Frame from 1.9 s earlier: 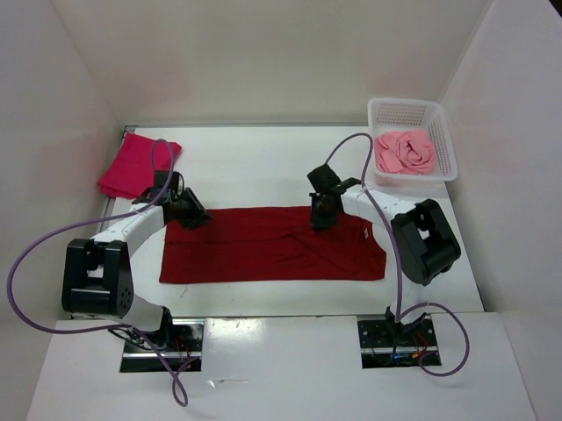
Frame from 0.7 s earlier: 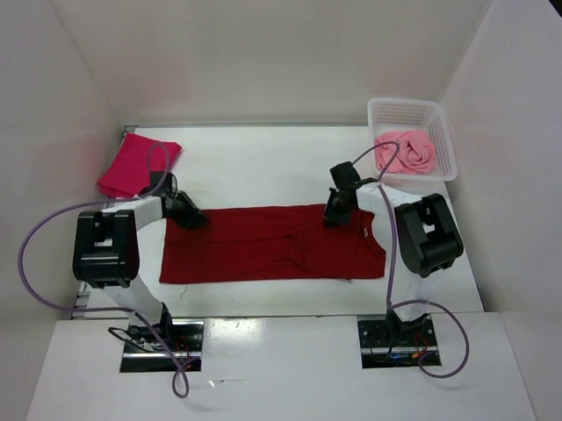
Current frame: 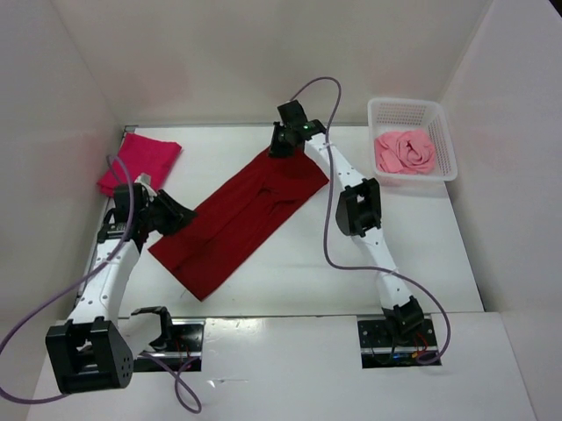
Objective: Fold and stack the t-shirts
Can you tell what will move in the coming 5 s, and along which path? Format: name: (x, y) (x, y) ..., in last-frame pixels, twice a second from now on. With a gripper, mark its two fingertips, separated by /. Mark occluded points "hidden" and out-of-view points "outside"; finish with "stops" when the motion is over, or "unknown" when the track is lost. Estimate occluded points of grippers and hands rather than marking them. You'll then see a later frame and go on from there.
dark red t-shirt: (244, 217) (246, 214) (246, 214) (246, 214) (246, 214) (246, 214) (263, 216) (291, 215) stops
robot's left gripper: (191, 220)/(196, 214) (198, 226)/(201, 222) (198, 235)/(201, 231) (204, 219)/(210, 213) (196, 202)/(201, 197) (197, 207)/(202, 203) (211, 220)/(217, 217) (228, 259)/(242, 253) (239, 286)/(247, 283) (245, 290)/(245, 290) (243, 247)/(243, 247)
robot's right gripper: (269, 156)/(271, 156) (286, 134)/(286, 134) (289, 149)/(289, 149) (299, 134)/(302, 136) (272, 185)/(274, 185) (253, 248)/(265, 252) (286, 242)/(286, 242) (314, 249)/(327, 256) (317, 287)/(327, 295) (312, 301)/(312, 301) (320, 262)/(320, 262)

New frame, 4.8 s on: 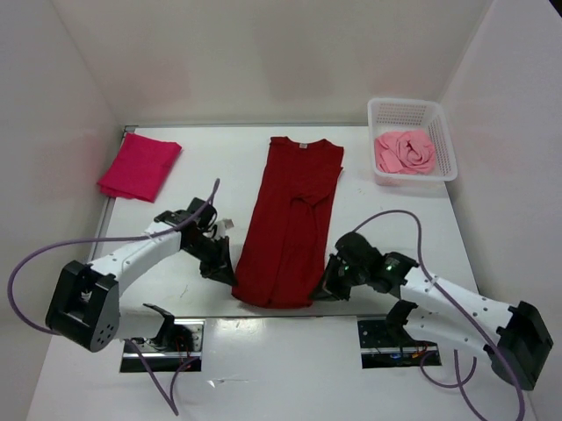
dark red t-shirt: (290, 223) (295, 203) (297, 196) (297, 194) (298, 193) (298, 193) (298, 193) (298, 193) (298, 193) (293, 203) (293, 220)
robot's left gripper: (237, 284)/(237, 284) (255, 211)/(255, 211) (258, 194)/(263, 190) (262, 205)/(267, 202) (263, 235)/(268, 233) (261, 241)/(266, 238) (243, 231)/(252, 226) (247, 241)/(254, 236) (252, 239)/(252, 239) (242, 251)/(242, 251) (243, 211)/(243, 211)
robot's right gripper: (309, 298)/(309, 298) (331, 228)/(331, 228) (328, 200)/(330, 201) (315, 191)/(315, 191) (292, 219)/(292, 219) (294, 171)/(294, 171) (312, 197)/(313, 197) (320, 238)/(331, 244) (325, 249)/(325, 250) (318, 260)/(318, 260) (330, 228)/(330, 228)

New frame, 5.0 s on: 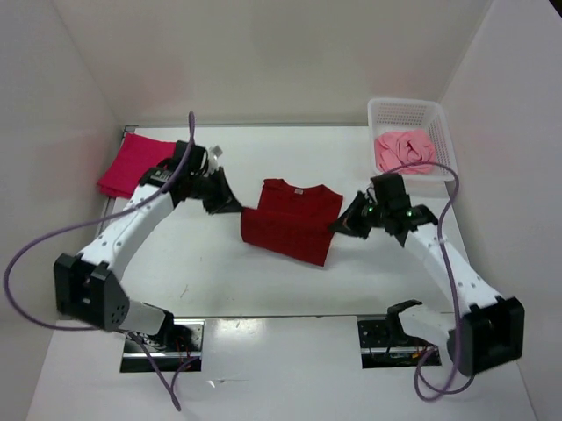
dark red t-shirt: (293, 220) (298, 213) (301, 206) (307, 203) (252, 160) (160, 152) (137, 172) stops
light pink t-shirt: (405, 152) (405, 152) (405, 152) (405, 152) (405, 152) (405, 152) (405, 152) (405, 152) (405, 152) (399, 144) (364, 129)
robot's left gripper: (243, 210)/(243, 210) (263, 181)/(263, 181) (244, 189)/(260, 181) (273, 207)/(276, 206) (267, 139)/(267, 139) (142, 182)/(151, 159) (176, 186)/(187, 171) (249, 236)/(260, 231) (257, 237)/(270, 231) (256, 220)/(269, 214) (230, 191)/(242, 181)
robot's right gripper: (330, 228)/(330, 228) (338, 187)/(338, 187) (342, 170)/(345, 171) (338, 201)/(344, 204) (336, 204)/(342, 208) (330, 209)/(338, 214) (335, 181)/(335, 181) (395, 128)/(407, 137) (402, 142)/(405, 143) (399, 130)/(399, 130) (346, 39)/(346, 39)

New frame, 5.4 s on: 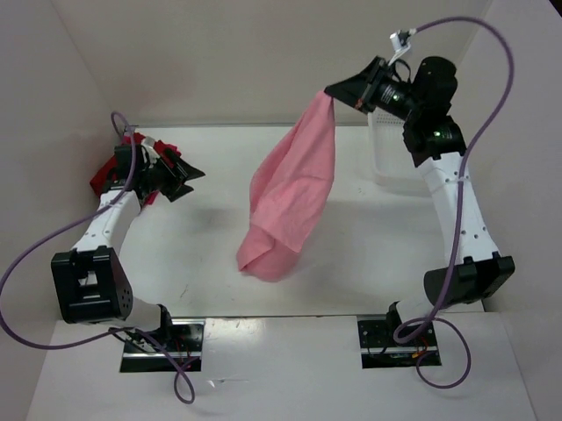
light pink t-shirt: (289, 191) (288, 202) (287, 212) (276, 187) (286, 196) (304, 228) (299, 223) (287, 215) (276, 208) (280, 204) (287, 220)
robot's left gripper: (194, 188)/(204, 174) (229, 237)/(245, 228) (247, 240)/(247, 240) (207, 143)/(207, 143) (194, 189)/(194, 189) (198, 231)/(207, 226) (199, 257)/(205, 251) (204, 250)/(204, 250) (168, 194)/(168, 194) (168, 183)/(168, 183) (163, 176)/(163, 176)
robot's right gripper: (326, 89)/(326, 89) (342, 169)/(342, 169) (344, 164)/(344, 164) (346, 135)/(346, 135) (345, 155)/(345, 155) (341, 177)/(341, 177) (342, 172)/(342, 172) (342, 175)/(342, 175) (331, 174)/(331, 174) stops

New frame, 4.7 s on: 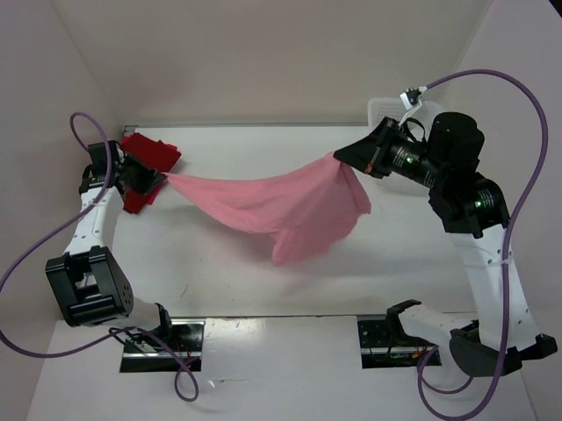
light pink t-shirt: (288, 204) (285, 234) (289, 222) (289, 222) (289, 222) (289, 217) (290, 171) (288, 150) (262, 176) (267, 73) (256, 151)
robot's left gripper: (164, 176)/(164, 176) (164, 182)/(164, 182) (169, 194)/(169, 194) (183, 205)/(183, 205) (185, 206)/(185, 206) (200, 192)/(200, 192) (129, 74)/(129, 74) (116, 70)/(116, 70) (156, 114)/(156, 114) (126, 52)/(126, 52) (159, 172)/(159, 172)
robot's right gripper: (335, 152)/(335, 152) (331, 194)/(331, 194) (317, 181)/(324, 184) (319, 268)/(327, 273) (316, 270)/(320, 273) (317, 250)/(317, 250) (398, 74)/(398, 74) (410, 17)/(410, 17) (343, 68)/(343, 68) (387, 0)/(387, 0) (355, 189)/(355, 189)

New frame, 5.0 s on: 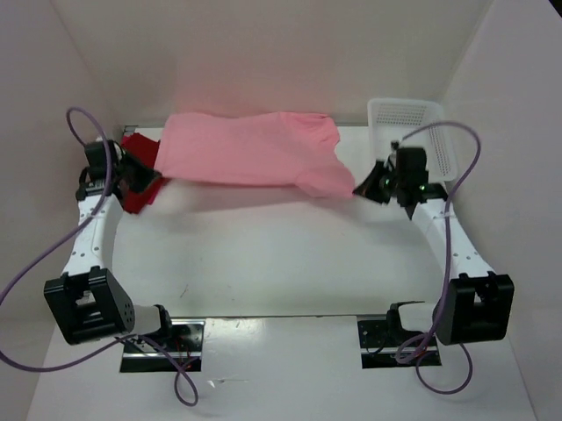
light pink t-shirt: (256, 152) (268, 200) (270, 201) (268, 191) (268, 187) (268, 187) (268, 187) (269, 191) (277, 208) stops
robot's left gripper: (159, 172)/(159, 172) (173, 232)/(173, 232) (176, 223)/(176, 223) (174, 211)/(174, 211) (173, 203)/(173, 202) (164, 210)/(169, 201) (178, 234)/(179, 230) (180, 232)/(180, 232) (178, 259)/(184, 244) (205, 220)/(205, 220) (225, 226)/(225, 226)
robot's right gripper: (355, 189)/(355, 189) (353, 243)/(353, 243) (351, 223)/(351, 223) (352, 178)/(352, 178) (348, 172)/(348, 173) (357, 183)/(357, 183) (355, 220)/(363, 226) (368, 228)/(368, 228) (364, 234)/(374, 248) (334, 229)/(337, 231) (325, 228)/(330, 231)

